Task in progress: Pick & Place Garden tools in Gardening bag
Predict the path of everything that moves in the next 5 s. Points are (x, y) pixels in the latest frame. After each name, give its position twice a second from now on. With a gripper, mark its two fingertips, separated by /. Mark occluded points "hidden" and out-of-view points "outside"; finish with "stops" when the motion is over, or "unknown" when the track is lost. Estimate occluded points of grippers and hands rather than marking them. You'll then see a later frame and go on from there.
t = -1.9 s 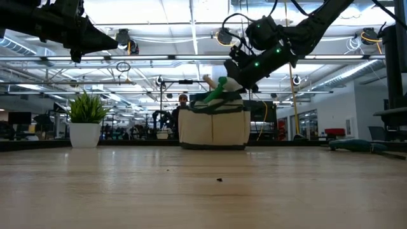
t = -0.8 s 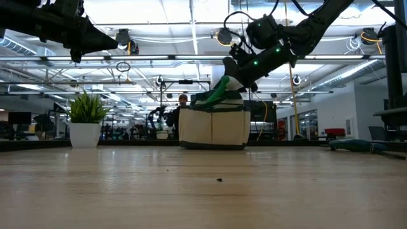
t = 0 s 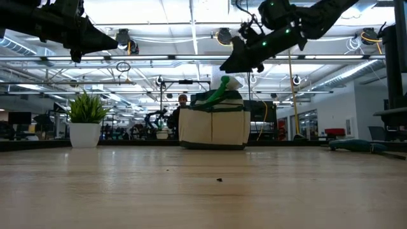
robot's right gripper: (220, 69)/(225, 72) (245, 57)/(249, 61) (272, 62)/(276, 68) (291, 66)/(295, 72) (310, 76)/(315, 81) (333, 84)/(339, 88) (330, 84)/(332, 88) (331, 87)/(326, 88) (336, 100)/(324, 100) (350, 118)/(334, 119) (346, 135)/(329, 133)

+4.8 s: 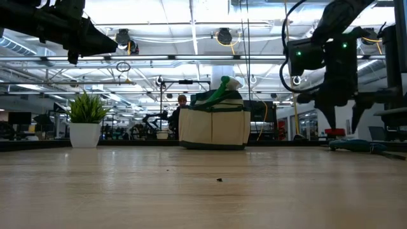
dark green pruning shears: (364, 148) (364, 148) (365, 148) (365, 148) (355, 145) (344, 142) (328, 135) (308, 95) (300, 40) hidden hidden
robot's right gripper: (358, 132)/(340, 132) (348, 137)/(331, 136) (367, 142)/(347, 143) (358, 152)/(339, 151) (357, 155)/(352, 154) (355, 154)/(349, 154) (307, 132)/(303, 131) (287, 83)/(282, 85) outside/(290, 3) outside outside

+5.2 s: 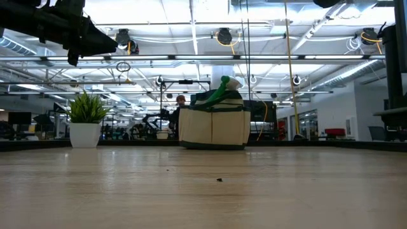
dark green pruning shears: hidden hidden hidden (225, 40) (222, 65) (222, 79) (224, 87) (225, 90) (225, 98) (224, 99) hidden
robot's right gripper: outside outside (213, 15)/(215, 18) (231, 37)/(234, 39) (223, 60)/(225, 61) (225, 73)/(227, 73) (225, 79)/(227, 79) (225, 83)/(228, 83) (224, 84)/(229, 84) (223, 78)/(232, 78) (225, 71)/(235, 71)

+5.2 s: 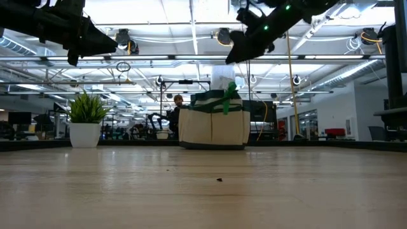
robot's right gripper: (226, 63)/(235, 63) (276, 45)/(274, 53) (369, 32)/(340, 50) outside outside outside outside outside outside outside outside

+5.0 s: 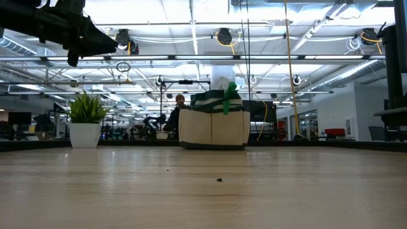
wooden-handled hand rake: hidden (381, 143) (305, 126) (265, 100) (266, 75) (265, 50) (260, 24) (258, 4) hidden hidden (241, 5)
robot's right gripper: outside outside (292, 126)/(286, 122) (259, 97)/(256, 93) (265, 73)/(265, 70) (261, 50)/(263, 50) (251, 10)/(251, 14) outside outside outside outside

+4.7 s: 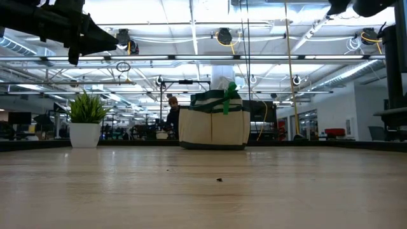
wooden-handled hand rake: hidden (241, 5) (233, 15) (214, 31) (203, 56) (204, 65) (205, 74) (205, 83) (201, 90) (200, 93) (205, 93)
green and white gardening glove: (228, 91) (228, 91) (228, 91) (228, 91) (228, 91) (228, 91) (228, 90) (228, 90) (229, 90) (231, 90) (238, 89)
robot's right gripper: outside outside (233, 9)/(233, 13) (212, 26)/(213, 29) (200, 55)/(202, 57) (200, 72)/(201, 73) (201, 81)/(203, 83) (204, 78)/(206, 79) (197, 90)/(199, 91) (197, 99)/(199, 100) (200, 96)/(204, 97)

